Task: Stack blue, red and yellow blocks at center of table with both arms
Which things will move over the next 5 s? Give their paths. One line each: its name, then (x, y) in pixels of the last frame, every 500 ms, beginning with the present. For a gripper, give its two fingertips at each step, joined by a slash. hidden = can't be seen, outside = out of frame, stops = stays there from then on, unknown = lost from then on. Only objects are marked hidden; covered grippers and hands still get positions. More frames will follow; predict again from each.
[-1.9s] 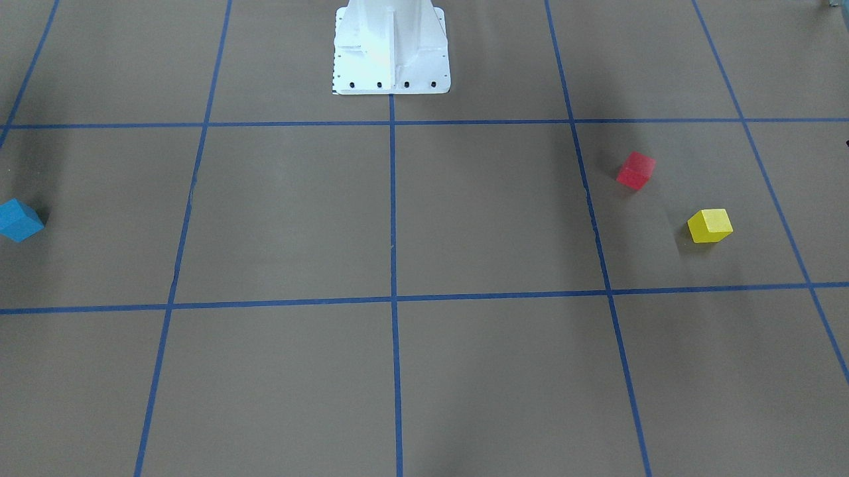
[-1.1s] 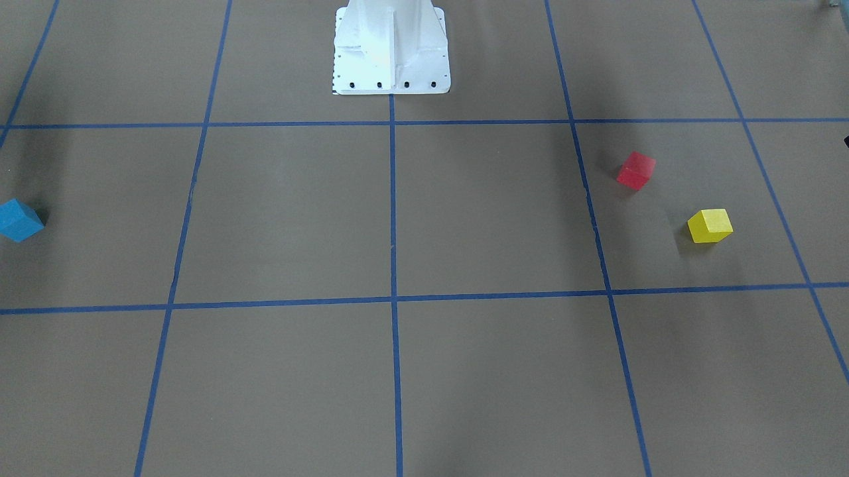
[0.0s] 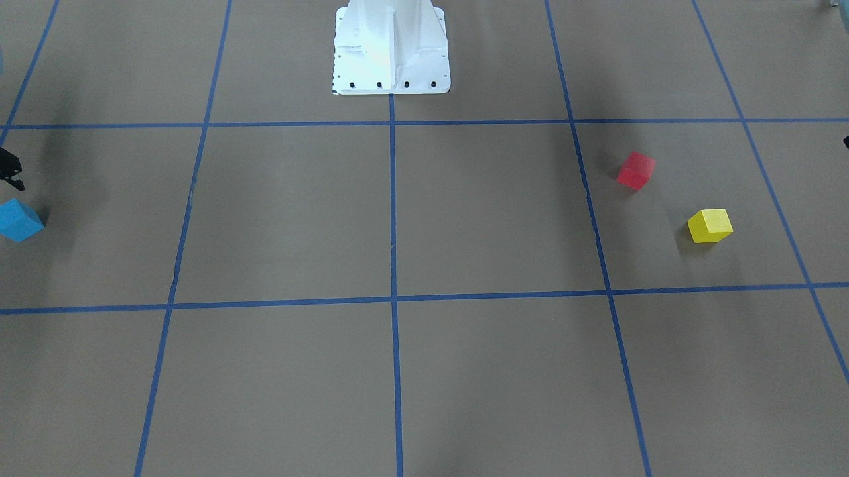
blue block: (19, 220) (19, 220) (19, 220) (24, 218) (30, 215) (66, 215) (182, 223) (298, 231) (389, 237) stops
robot's right gripper: (22, 188)/outside (25, 196)/outside (40, 207)/outside (37, 215)/(1, 233) (33, 216)/(5, 231) (104, 208)/(74, 219) (341, 215)/(312, 218) (400, 236)/(373, 236) (404, 238)/(378, 238) (406, 237)/(379, 238) (419, 231)/(375, 234)

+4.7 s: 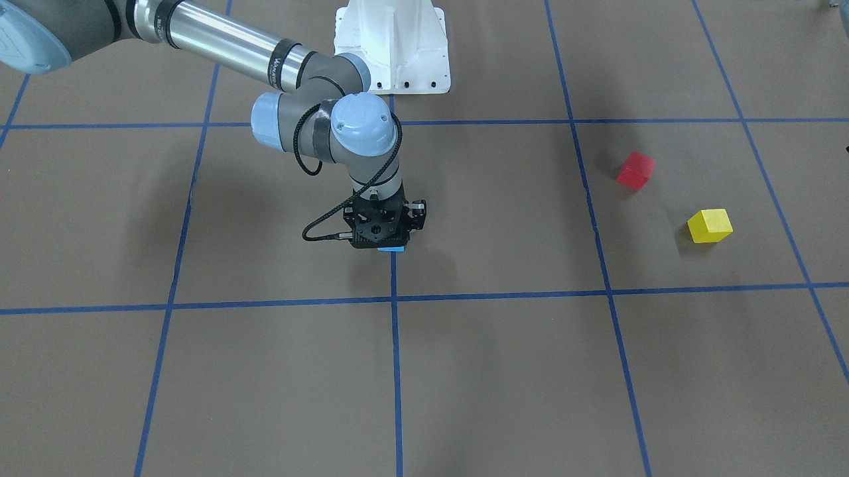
red block: (637, 170) (637, 170) (637, 170) (637, 170) (637, 170) (637, 170) (629, 170) (578, 169) (527, 168) (417, 201) (394, 212)
robot's left gripper: outside outside/(826, 163) (759, 194)/(714, 192) (677, 176)/(634, 166) (659, 175)/(617, 161) (659, 178)/(618, 162) (655, 179)/(618, 165) (626, 169)/(603, 159) (538, 174)/(511, 166) (423, 202)/(393, 195) (407, 227)/(378, 219)
robot's right gripper: (408, 236)/(378, 238) (418, 224)/(371, 229) (316, 208)/(267, 215) (285, 207)/(235, 216) (279, 211)/(229, 220) (276, 214)/(226, 222) (272, 215)/(223, 222) (255, 219)/(205, 225) (153, 231)/(99, 239) (63, 233)/(6, 241) (48, 237)/outside

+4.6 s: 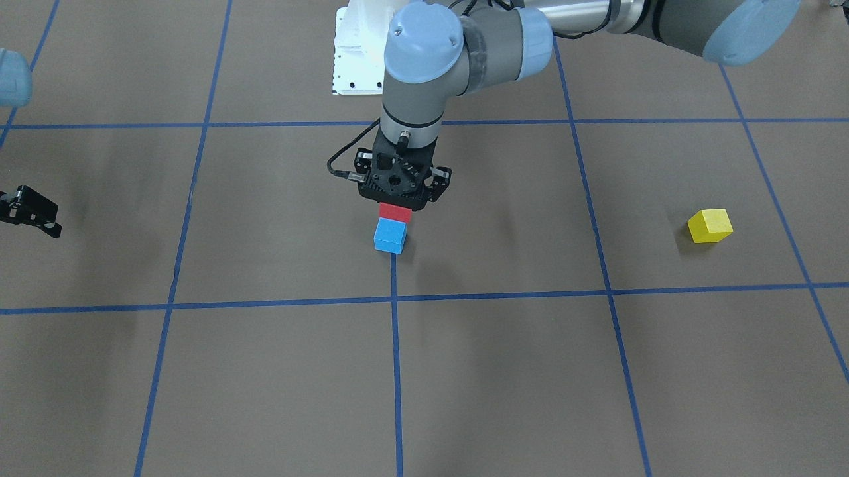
red block: (397, 207) (394, 213) (391, 220) stops
robot's left gripper: (413, 209)/(383, 202) (407, 229)/(379, 220) (402, 229)/(376, 220) (403, 234)/(377, 225) (404, 234)/(378, 225) (405, 232)/(378, 225) (403, 231)/(376, 225) (402, 231)/(375, 225) (403, 231)/(376, 225) (403, 231)/(376, 225) (410, 235)/(376, 228)

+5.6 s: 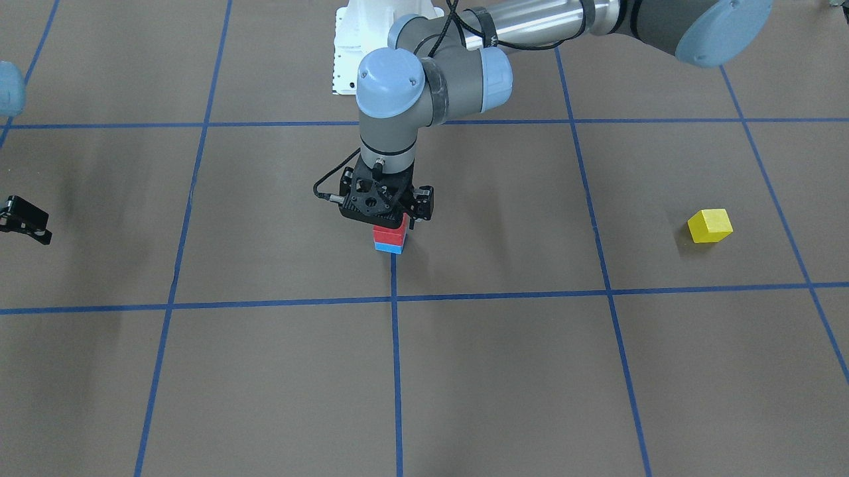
yellow block: (710, 225) (710, 225) (710, 225) (710, 225) (710, 225) (710, 225) (710, 225) (702, 224) (677, 219) (640, 213) (489, 199)
robot's left gripper: (411, 227)/(363, 215) (486, 202)/(435, 190) (674, 208)/(623, 197) (750, 221)/(702, 214) (752, 228)/(707, 227) (751, 231)/(707, 233) (750, 233)/(706, 235) (737, 232)/(695, 236) (715, 228)/(687, 231) (652, 217)/(628, 216) (487, 183)/(457, 180)

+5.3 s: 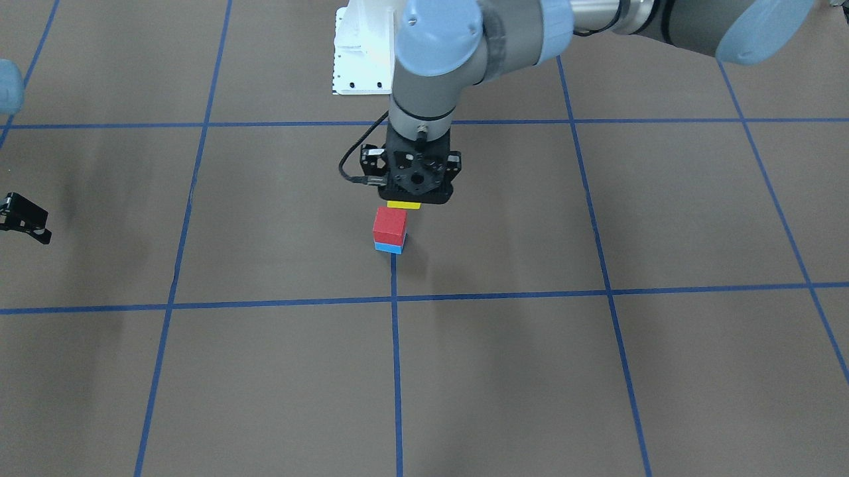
robot's left gripper: (423, 196)/(391, 193) (399, 214)/(368, 211) (400, 218)/(370, 214) (400, 222)/(371, 219) (402, 225)/(373, 222) (404, 225)/(375, 222) (403, 224)/(373, 221) (403, 224)/(374, 221) (403, 223)/(374, 220) (403, 223)/(373, 220) (412, 217)/(362, 212)

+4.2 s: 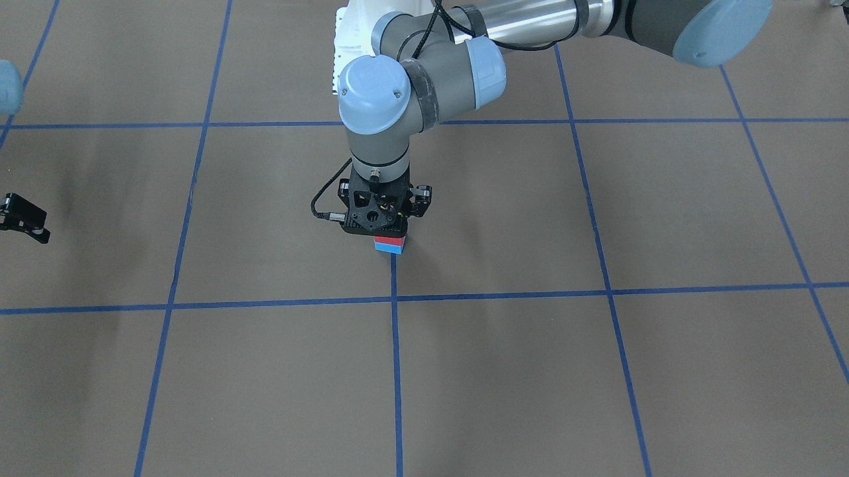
robot's left gripper: (403, 223)/(374, 220) (408, 222)/(368, 218) (419, 207)/(368, 201) (545, 170)/(494, 161) (764, 192)/(706, 177) outside outside outside outside outside outside
robot's right gripper: (46, 240)/outside (46, 240)/outside (45, 239)/outside (38, 238)/outside outside outside outside outside stops

